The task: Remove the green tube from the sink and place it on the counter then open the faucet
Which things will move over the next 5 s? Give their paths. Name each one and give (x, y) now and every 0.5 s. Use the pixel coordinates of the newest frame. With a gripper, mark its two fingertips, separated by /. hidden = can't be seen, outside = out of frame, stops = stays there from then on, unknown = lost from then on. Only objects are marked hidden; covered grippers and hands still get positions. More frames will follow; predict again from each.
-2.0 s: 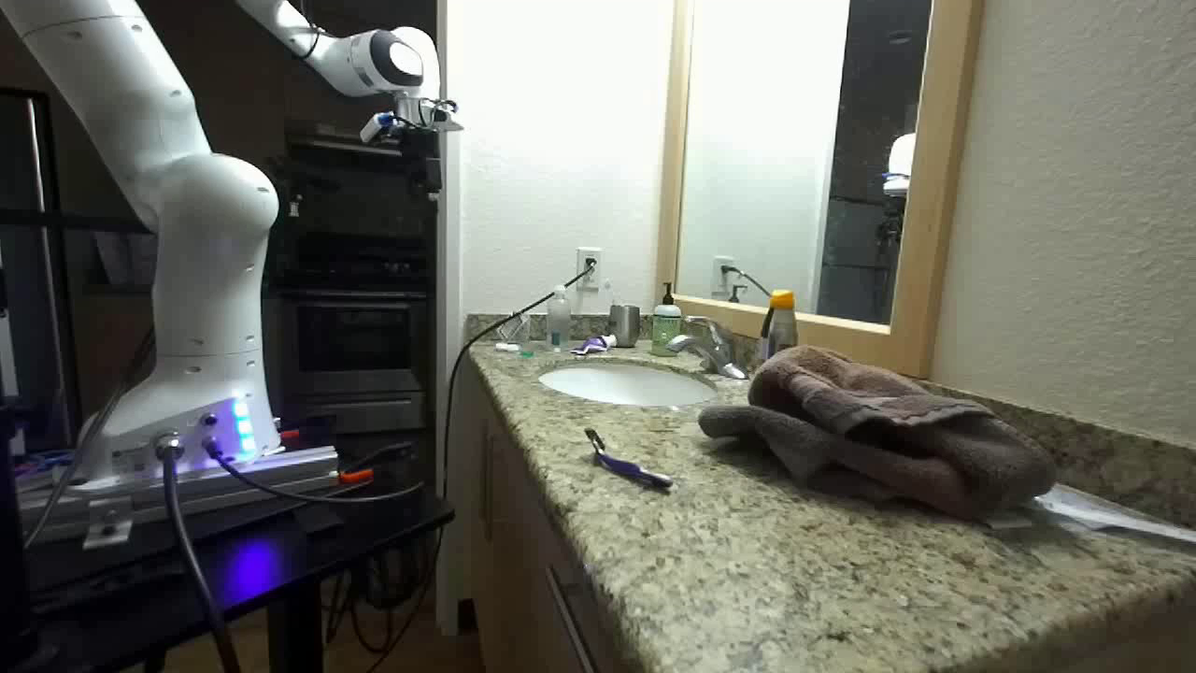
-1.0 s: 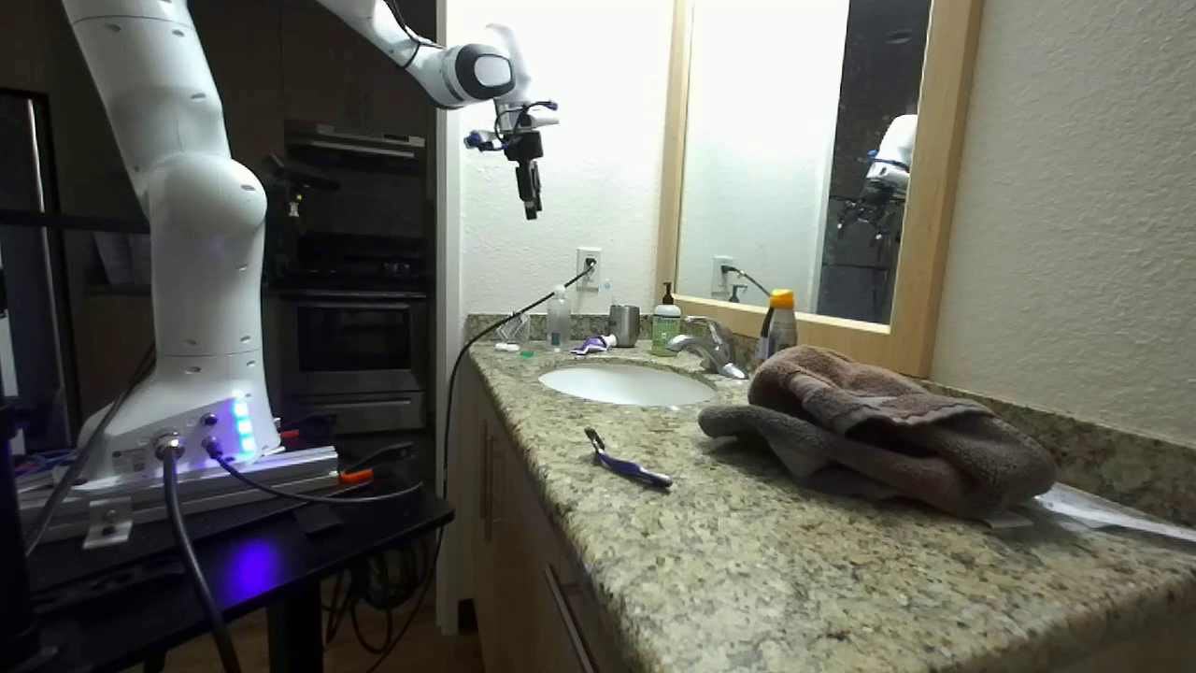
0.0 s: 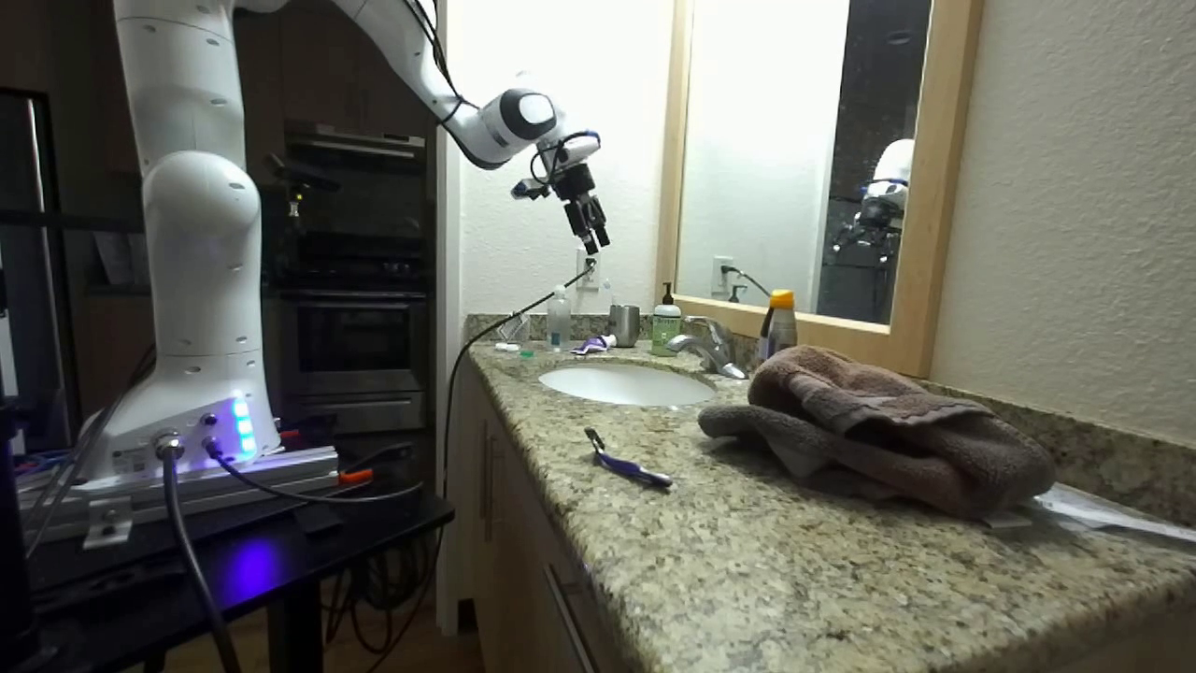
gripper: (596, 253)/(605, 246) (606, 309)/(620, 304) (600, 338)/(614, 336) (603, 350)/(618, 347) (625, 367)/(642, 361) (640, 377)/(659, 372) (633, 394)/(652, 389) (635, 401)/(653, 396) (640, 414)/(658, 407) (646, 420)/(664, 413) (644, 423)/(662, 421)

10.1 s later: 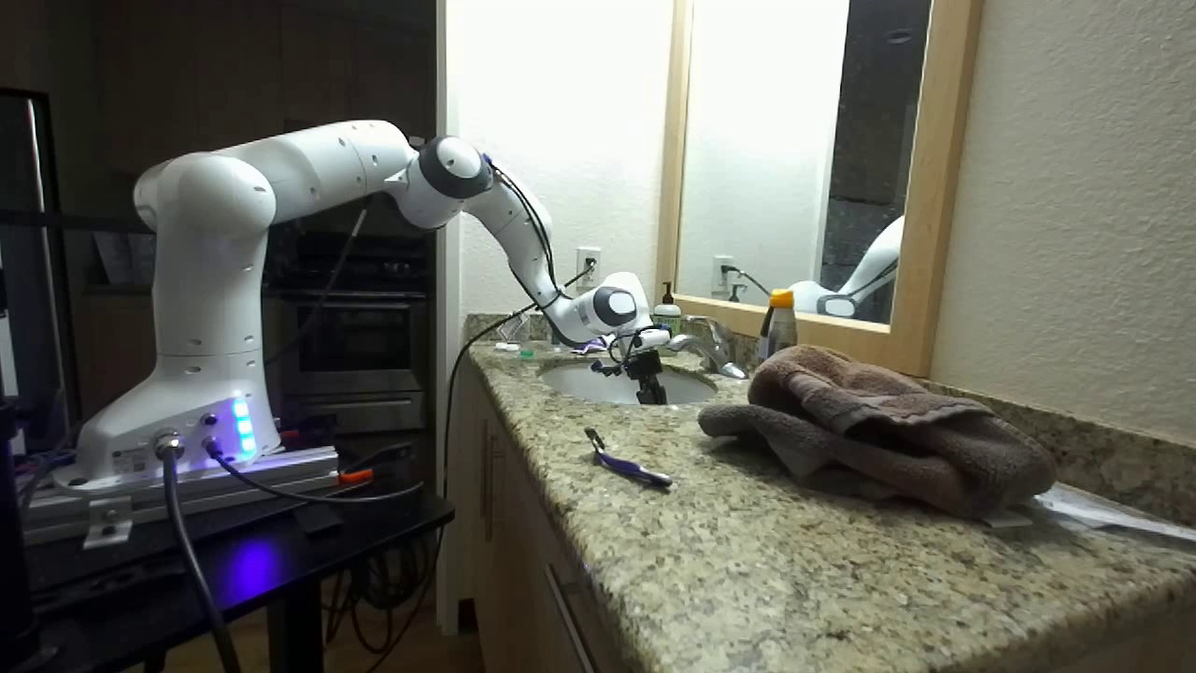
green tube with white cap: hidden hidden hidden (576, 398) (590, 347) (582, 302) (590, 311) (622, 336) (629, 370) (605, 394) (595, 408)
gripper: (660, 433)/(663, 431) (658, 433)/(659, 433) (615, 425)/(615, 425) (570, 394)/(570, 394) (581, 338)/(581, 337) (576, 282)/(577, 281) (580, 296)/(582, 295) (615, 317)/(618, 316) (623, 350)/(626, 349) (616, 375)/(621, 374) (590, 394)/(594, 395)

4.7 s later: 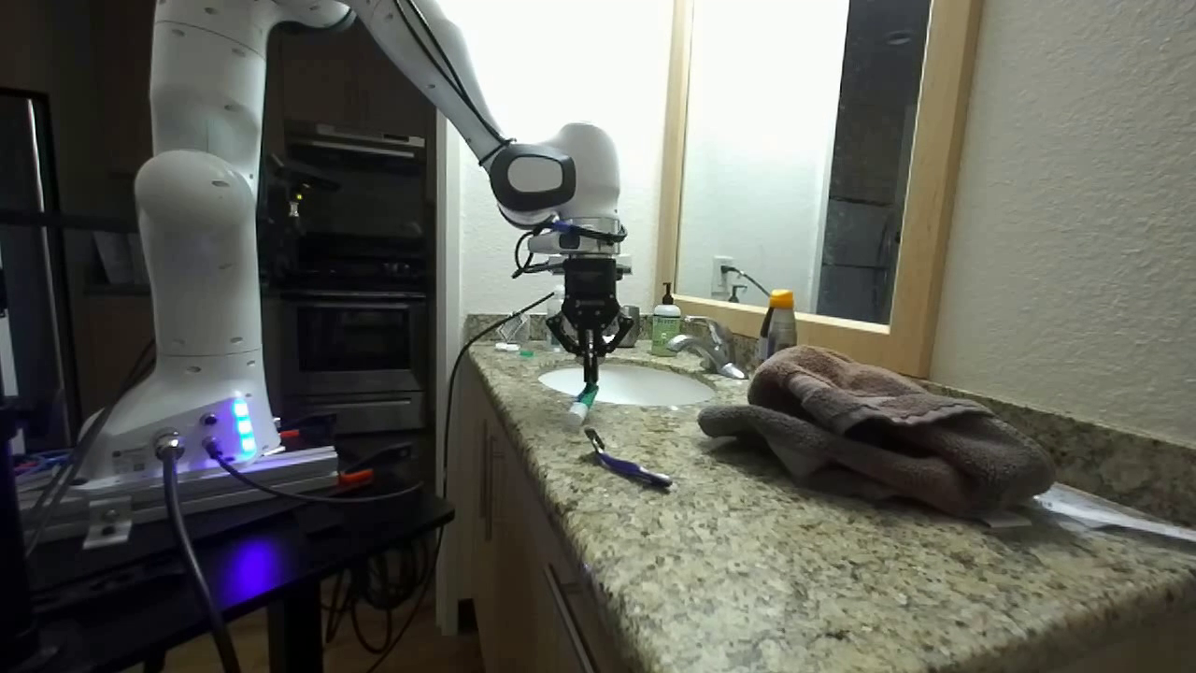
green tube with white cap: (583, 404) (606, 413) (609, 406) stops
gripper: (591, 381)/(595, 381) (612, 400)/(616, 401) (587, 388)/(616, 393) (573, 321)/(621, 326) (574, 269)/(613, 260) (588, 261)/(623, 243) (602, 272)/(638, 255) (654, 298)/(692, 284) (654, 306)/(691, 295) (653, 320)/(687, 316) (665, 320)/(696, 319)

